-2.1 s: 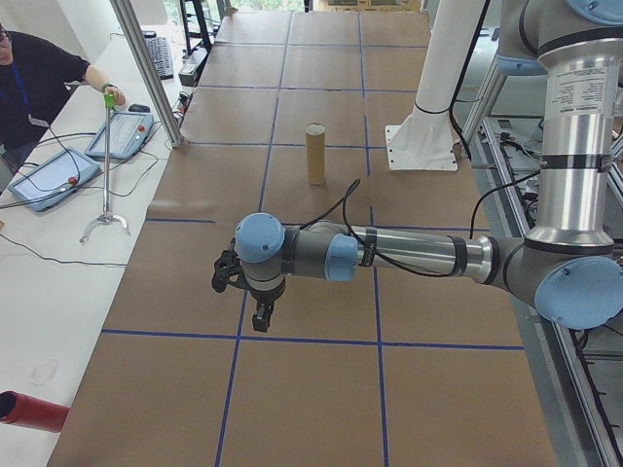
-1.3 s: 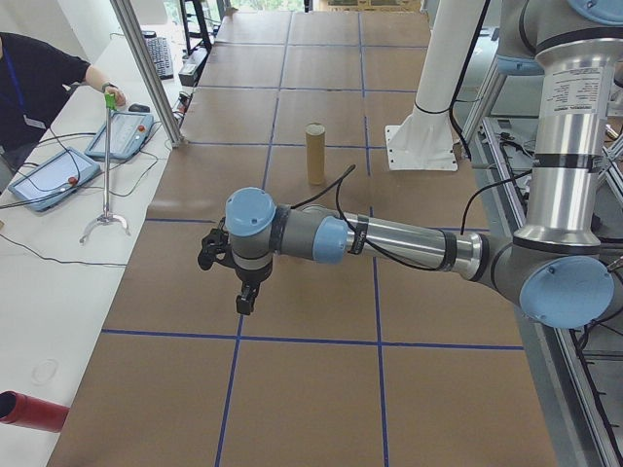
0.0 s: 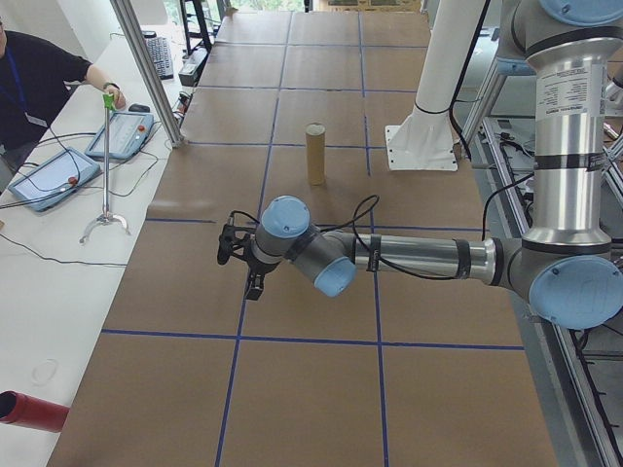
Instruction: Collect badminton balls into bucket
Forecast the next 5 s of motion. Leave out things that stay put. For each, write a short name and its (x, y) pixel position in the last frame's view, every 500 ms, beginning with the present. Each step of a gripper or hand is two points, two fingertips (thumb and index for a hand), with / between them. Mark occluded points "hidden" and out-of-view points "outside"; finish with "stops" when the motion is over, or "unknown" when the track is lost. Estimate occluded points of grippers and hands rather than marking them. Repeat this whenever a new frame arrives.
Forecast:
white shuttlecock: hidden hidden (281, 242) (281, 242) (281, 242) (283, 241) (290, 236) (298, 230) (302, 220) (293, 186) (293, 152)
robot gripper: (251, 299)/(258, 291) (269, 273)/(269, 265) (285, 248)/(280, 239) (285, 247)/(280, 239) (284, 246)/(280, 239) (286, 243)/(281, 237) (292, 235)/(290, 229) (298, 227)/(298, 222) (302, 215)/(303, 210) (291, 181)/(292, 177) (291, 147)/(292, 142)

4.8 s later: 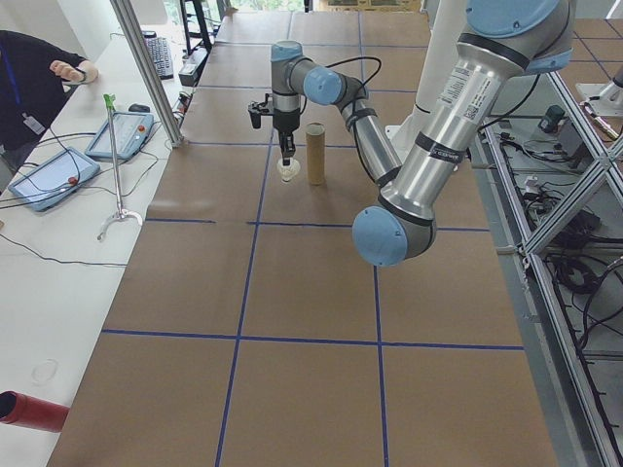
white shuttlecock: (288, 169) (299, 135) (304, 126) (309, 121) (314, 117) (315, 128) stops
robot gripper: (286, 164)/(287, 160) (297, 129)/(297, 125) (302, 120)/(302, 116) (308, 114)/(308, 110) (313, 109)/(312, 105) (314, 111)/(312, 105) (293, 124)/(292, 117) (270, 138)/(271, 130) (253, 189)/(256, 180) (244, 281)/(248, 272) (255, 306)/(258, 297)
human hand on the right: outside (4, 37)/(0, 33) (16, 32)/(6, 28) (30, 26)/(12, 23) (42, 23)/(18, 19) (32, 38)/(8, 40) (45, 60)/(33, 62) (59, 82)/(59, 84) (66, 94)/(74, 96) (64, 92)/(73, 95) (63, 83)/(67, 88)
human hand on the left: (64, 63)/(51, 66) outside outside outside outside outside outside outside (35, 123)/(42, 127) (36, 122)/(41, 125) (45, 101)/(52, 106)

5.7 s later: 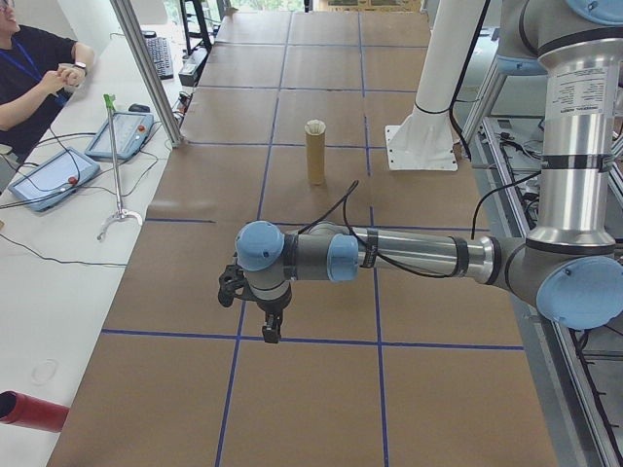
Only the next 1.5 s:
human hand on the right: (62, 70)/(59, 77) (82, 79)/(76, 86) (89, 82)/(82, 90) (89, 81)/(81, 90)
human hand on the left: (59, 71)/(68, 77) (84, 81)/(94, 86) (93, 84)/(104, 89) (93, 84)/(104, 89)

